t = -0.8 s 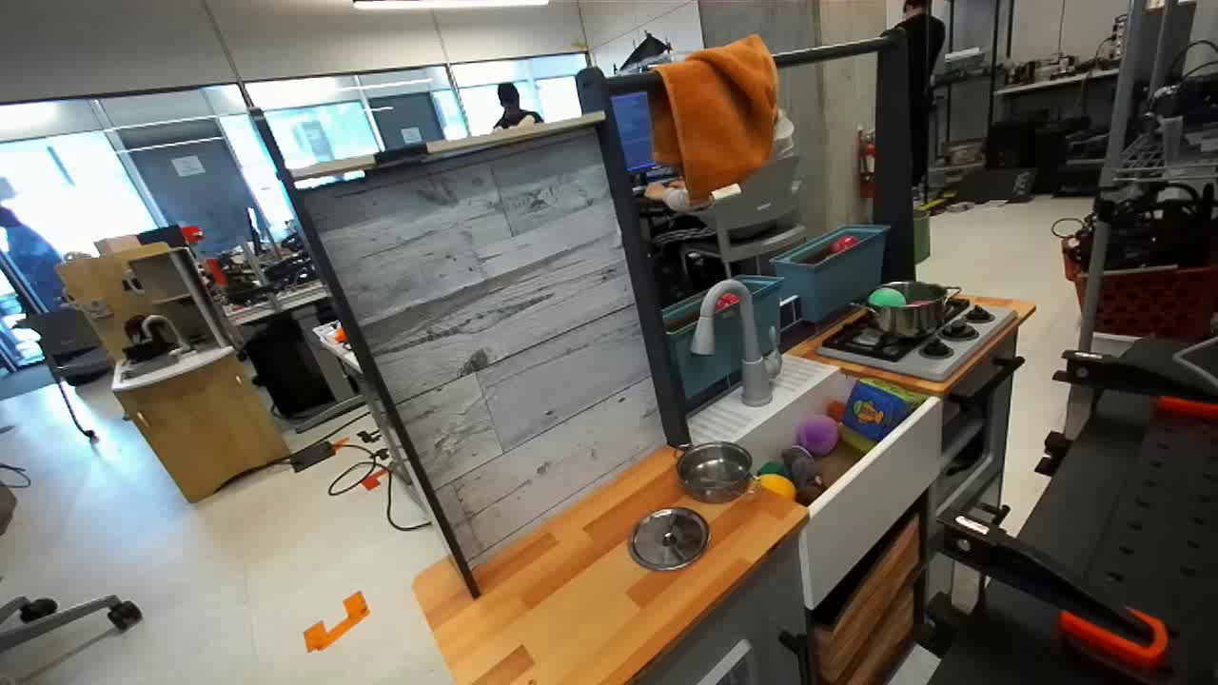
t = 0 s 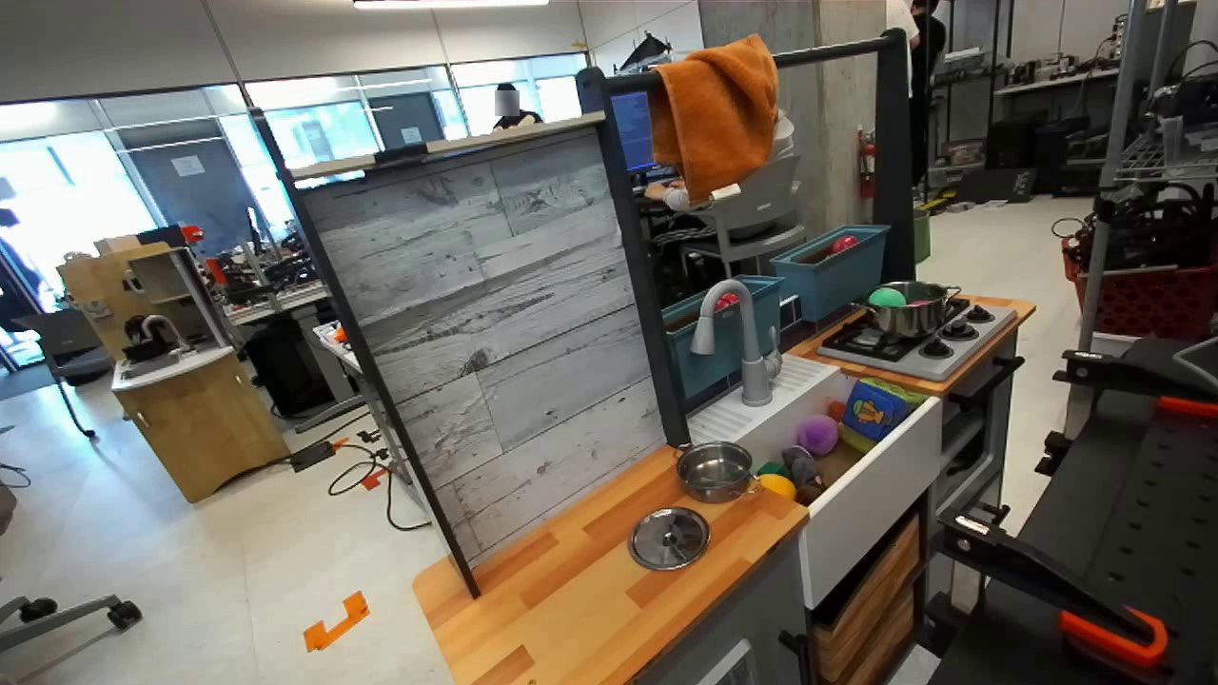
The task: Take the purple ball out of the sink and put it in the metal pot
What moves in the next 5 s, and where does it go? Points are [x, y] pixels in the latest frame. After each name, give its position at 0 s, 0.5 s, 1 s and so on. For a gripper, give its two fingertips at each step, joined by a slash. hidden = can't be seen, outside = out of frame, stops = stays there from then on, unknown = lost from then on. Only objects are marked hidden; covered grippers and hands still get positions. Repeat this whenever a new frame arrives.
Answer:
gripper: outside outside [1007, 26]/[923, 5] [927, 152]/[872, 150] [873, 255]/[826, 269] [859, 317]/[810, 333] [865, 381]/[819, 400] [874, 405]/[832, 428] [852, 401]/[819, 432] [828, 414]/[800, 449] [820, 417]/[794, 453]

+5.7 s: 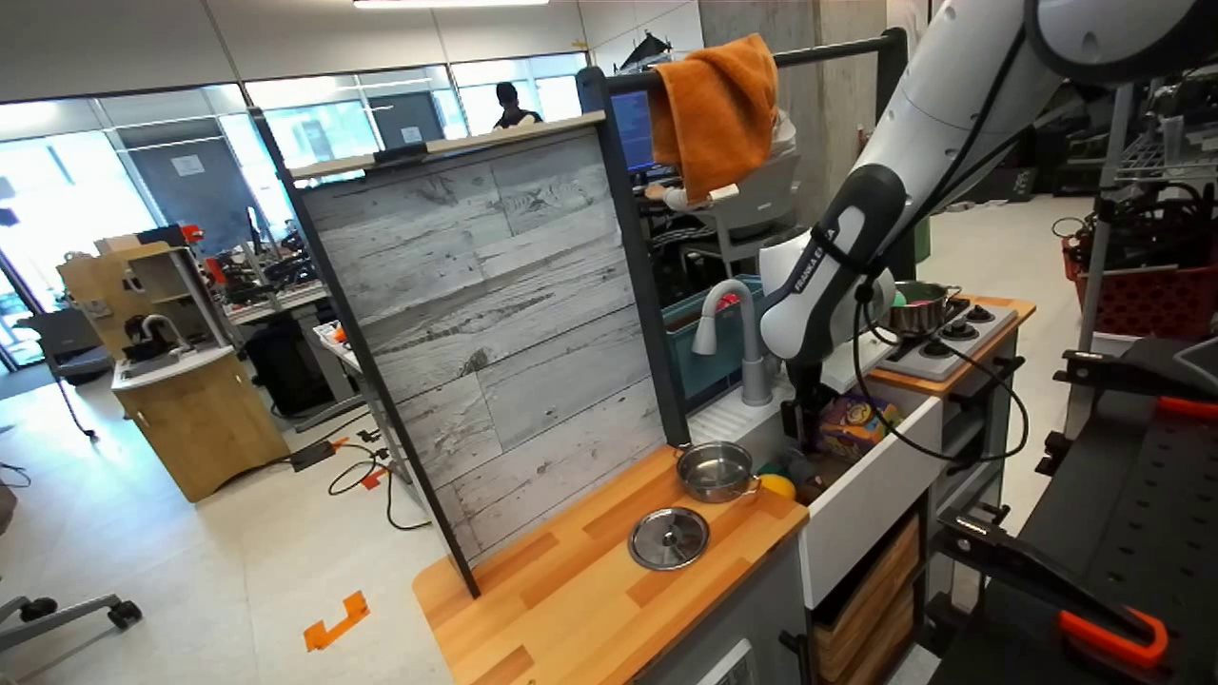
purple ball: [809, 438] [804, 444] [801, 445] [806, 434] [820, 397] [819, 349] [816, 292] [856, 243] [902, 242] [912, 266] [912, 281]
gripper: [842, 418]/[812, 448] [821, 450]/[789, 475] [814, 454]/[797, 468] [813, 447]/[805, 454] [831, 415]/[820, 419] [834, 373]/[824, 377] [800, 307]/[790, 309] [859, 259]/[847, 260] [920, 248]/[905, 250] [914, 280]/[898, 280] [924, 296]/[909, 296]

